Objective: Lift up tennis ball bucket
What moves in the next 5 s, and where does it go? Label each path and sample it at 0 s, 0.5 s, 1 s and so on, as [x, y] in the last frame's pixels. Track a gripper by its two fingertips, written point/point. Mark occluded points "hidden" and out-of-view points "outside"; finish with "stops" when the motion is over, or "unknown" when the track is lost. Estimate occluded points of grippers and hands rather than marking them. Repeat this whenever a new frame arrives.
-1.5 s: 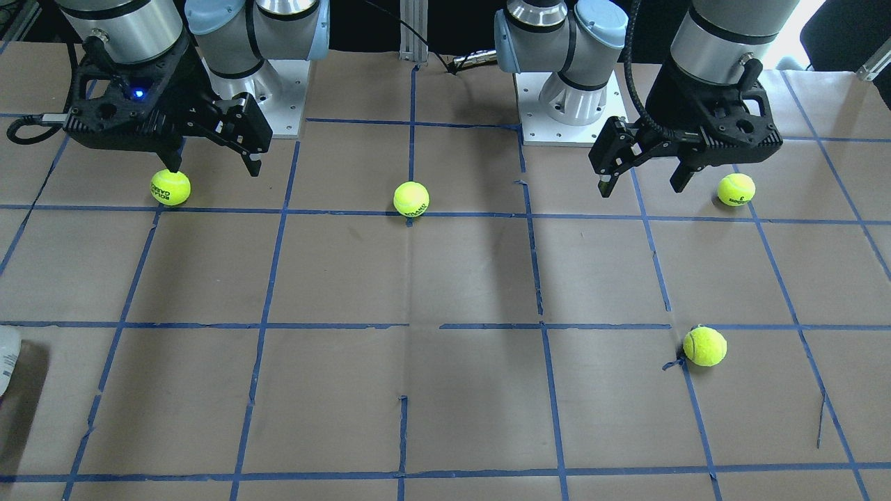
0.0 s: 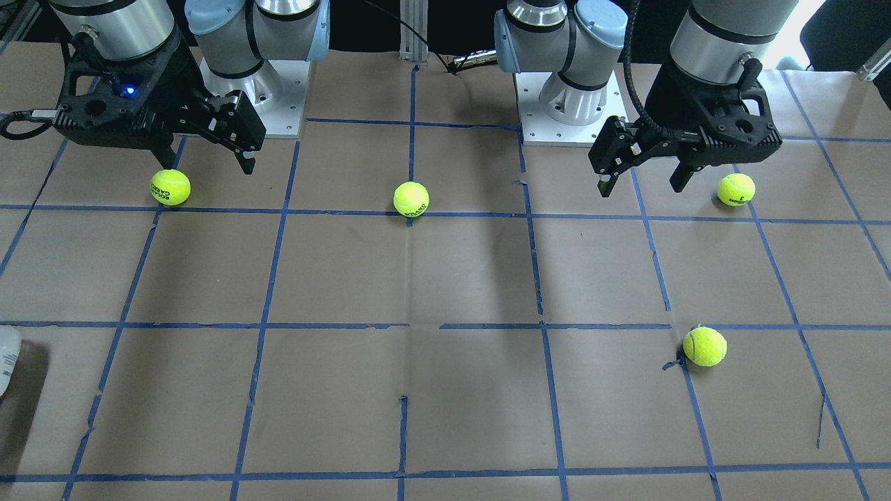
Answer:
robot's right gripper: [247, 168]/[174, 163] [243, 168]/[171, 163] [233, 171]/[160, 165] [224, 170]/[152, 163] [223, 168]/[150, 160] [223, 168]/[151, 161] [224, 173]/[153, 165] [77, 296]/[13, 279] outside outside outside

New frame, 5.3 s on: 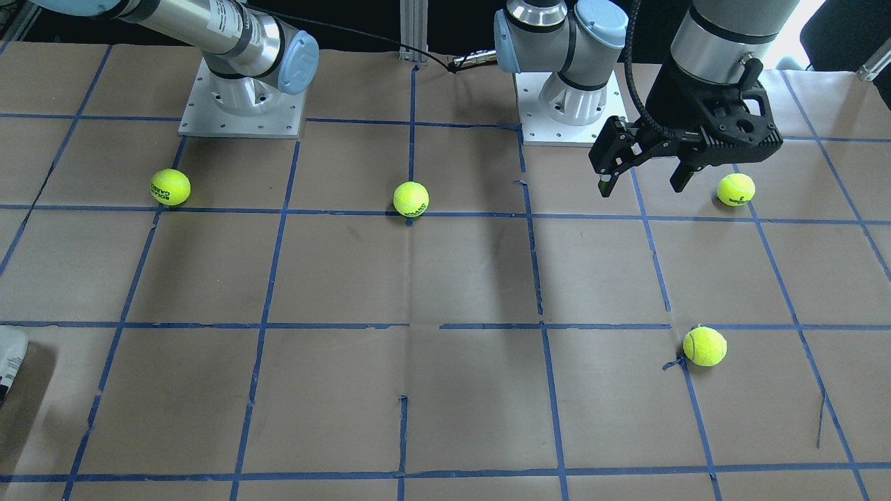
clear tennis ball can with white and blue label: [4, 370] [5, 375] [10, 384] [47, 396] [209, 408] [363, 358] [422, 323] [434, 323] stops
robot's left gripper: [671, 189]/[605, 194] [671, 190]/[605, 194] [669, 191]/[603, 195] [670, 194]/[604, 199] [671, 192]/[605, 197] [672, 191]/[606, 196] [673, 190]/[607, 194] [672, 189]/[606, 194] [671, 192]/[605, 197] [666, 201]/[602, 206] [627, 278]/[570, 280]
robot's right gripper: outside [6, 391]/outside [5, 386]/outside [39, 377]/[4, 385] [200, 369]/[171, 395] [360, 335]/[349, 366] [422, 300]/[419, 330] [425, 291]/[423, 330] [424, 286]/[421, 334] [421, 281]/[418, 330] [360, 271]/[343, 324]

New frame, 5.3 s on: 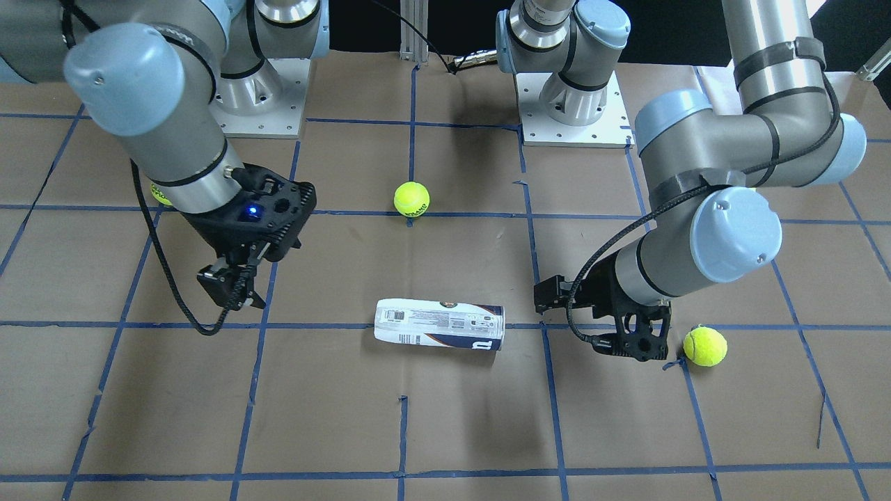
clear tennis ball can with white and blue label: [439, 326] [439, 326] [439, 326] [439, 326] [431, 324] [423, 322] [445, 341] [467, 362] [487, 379] [492, 383] [495, 385]
robot's left gripper: [590, 311]/[538, 305] [561, 325]/[520, 313] [530, 323]/[500, 311] [515, 318]/[486, 306] [487, 324]/[459, 310] [463, 319]/[451, 313] [442, 290]/[440, 289] [466, 314]/[463, 314] [481, 355]/[476, 354] [480, 369]/[475, 368] [473, 371]/[469, 370]
robot's right gripper: [294, 247]/[262, 302] [259, 195]/[212, 246] [249, 172]/[182, 208] [237, 151]/[164, 175] [231, 147]/[155, 160] stops

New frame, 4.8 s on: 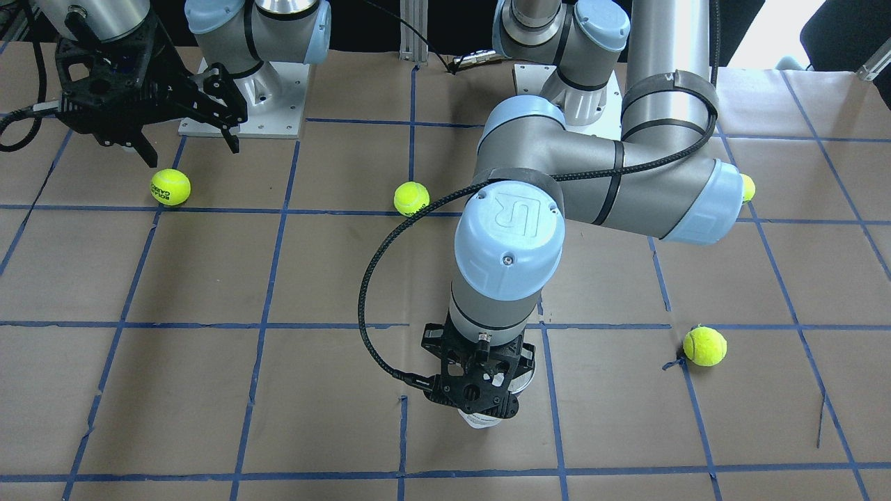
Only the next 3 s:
robot's left gripper: [474, 371]/[470, 370] [474, 370]/[467, 369] [508, 354]/[446, 341] [590, 266]/[514, 258] [630, 204]/[562, 203] [640, 194]/[573, 194] [641, 194]/[573, 194]
robot's right gripper: [233, 149]/[158, 161] [232, 146]/[157, 159] [236, 131]/[162, 133] [233, 130]/[160, 131] [227, 128]/[153, 128] stops

